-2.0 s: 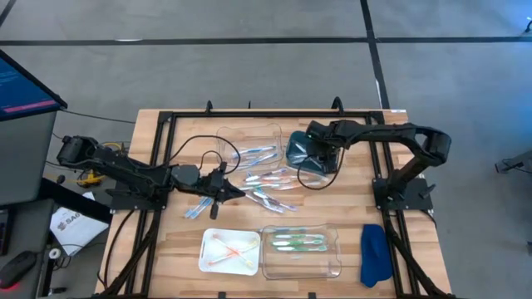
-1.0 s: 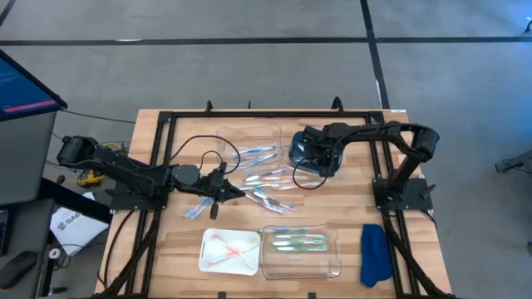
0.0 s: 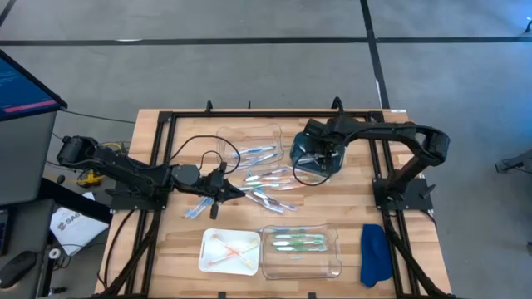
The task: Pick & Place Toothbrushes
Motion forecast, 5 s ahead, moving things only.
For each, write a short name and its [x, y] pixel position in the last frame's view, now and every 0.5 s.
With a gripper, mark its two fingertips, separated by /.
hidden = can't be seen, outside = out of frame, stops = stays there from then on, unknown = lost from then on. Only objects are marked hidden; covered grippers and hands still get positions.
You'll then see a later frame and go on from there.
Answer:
robot's left gripper: [245, 196]/[245, 196] [245, 195]/[245, 195] [245, 195]/[245, 195] [246, 195]/[246, 195] [252, 193]/[252, 193] [253, 197]/[253, 197] [251, 195]/[251, 195] [252, 198]/[251, 202] [256, 195]/[255, 203] [250, 196]/[249, 202] [248, 196]/[247, 202]
robot's right gripper: [321, 160]/[321, 148] [306, 149]/[308, 137] [287, 144]/[291, 130] [276, 167]/[276, 151] [279, 175]/[278, 158] stops

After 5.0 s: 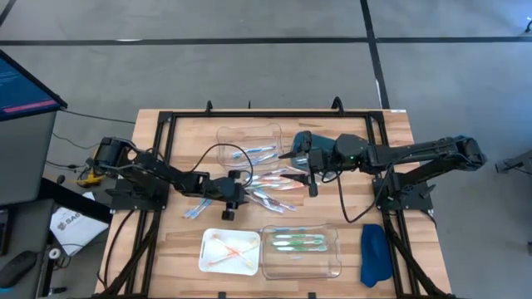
purple toothbrush: [263, 203] [263, 203] [266, 203] [266, 201] [266, 199] [270, 198] stops
robot's right gripper: [280, 176]/[279, 159] [280, 175]/[279, 159] [280, 176]/[279, 159] [280, 176]/[279, 160] [280, 178]/[279, 162] [272, 189]/[270, 173] [272, 203]/[269, 189] stops

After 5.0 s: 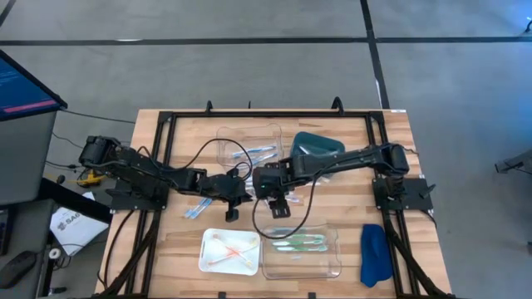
purple toothbrush: [274, 198] [274, 198] [274, 198] [274, 198] [274, 198] [274, 197] [275, 195] [278, 174] [294, 146] [303, 136] [306, 141]
robot's left gripper: [252, 199]/[252, 200] [251, 199]/[251, 200] [251, 200]/[251, 200] [251, 200]/[251, 201] [251, 200]/[251, 201] [251, 200]/[251, 201] [250, 201]/[250, 206] [233, 194]/[232, 200] [228, 200]/[226, 207] [213, 197]/[211, 205] [225, 187]/[224, 194]
robot's right gripper: [269, 202]/[268, 189] [269, 203]/[267, 190] [269, 204]/[267, 190] [270, 206]/[268, 193] [270, 205]/[268, 192] [269, 199]/[269, 198] [272, 199]/[272, 198] [273, 177]/[274, 176] [302, 138]/[302, 137] [307, 141]/[307, 140] [303, 146]/[304, 146]

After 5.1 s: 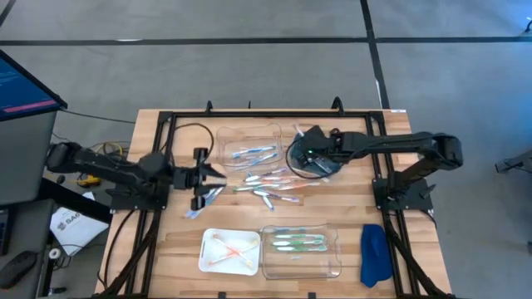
purple toothbrush: [307, 142] [311, 147] [313, 149] [313, 149] [312, 150] [311, 153] stops
robot's left gripper: [227, 181]/[226, 187] [233, 149]/[234, 154] [241, 154]/[242, 160] stops
robot's right gripper: [308, 145]/[309, 144] [316, 149]/[317, 148] [319, 152]/[319, 151] [318, 150]/[318, 150] [316, 152]/[317, 151] [316, 157]/[317, 156] [315, 158]/[317, 156] [313, 160]/[317, 155] [312, 158]/[318, 151] [310, 158]/[315, 151] [300, 165]/[303, 158]

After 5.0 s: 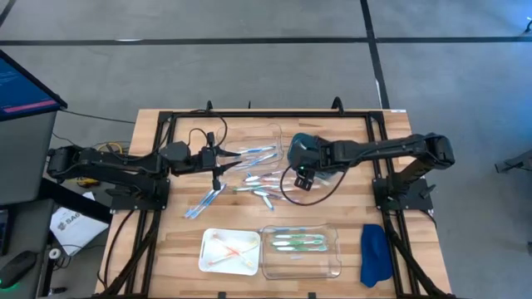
robot's left gripper: [241, 156]/[242, 162] [242, 163]/[242, 169] [245, 172]/[244, 179] [238, 187]/[238, 192] [214, 191]/[215, 193] [203, 194]/[204, 196] [204, 197]/[205, 199] [205, 198]/[206, 199] [206, 198]/[206, 198] [203, 196]/[203, 196] [210, 195]/[210, 195]
robot's right gripper: [300, 165]/[303, 158] [286, 172]/[288, 165] [265, 171]/[265, 163] [262, 177]/[262, 170] [275, 156]/[276, 150] [275, 162]/[276, 155] [275, 162]/[276, 155] [275, 163]/[276, 156] [275, 163]/[276, 156] [276, 164]/[276, 157] [276, 169]/[277, 162]

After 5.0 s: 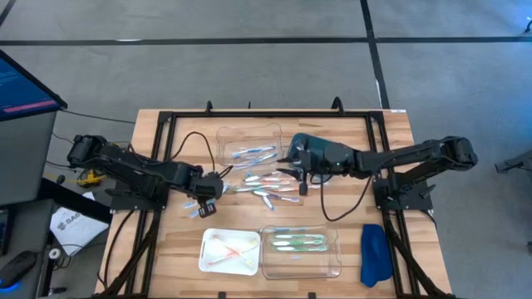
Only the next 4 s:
blue toothbrush: [206, 197] [207, 197] [207, 197] [216, 199] [222, 199] [226, 199] stops
robot's left gripper: [210, 195]/[210, 195] [210, 195]/[210, 195] [210, 195]/[210, 195] [217, 198]/[217, 198] [228, 199]/[228, 199] [230, 202]/[230, 202] [232, 204]/[232, 204] [237, 203]/[237, 203] [237, 203]/[237, 203]
robot's right gripper: [276, 169]/[277, 162] [277, 173]/[277, 166] [277, 176]/[277, 168] [275, 188]/[274, 173] [255, 205]/[253, 191] [245, 211]/[241, 197] [247, 207]/[244, 193] [251, 207]/[248, 193] [251, 203]/[250, 197]

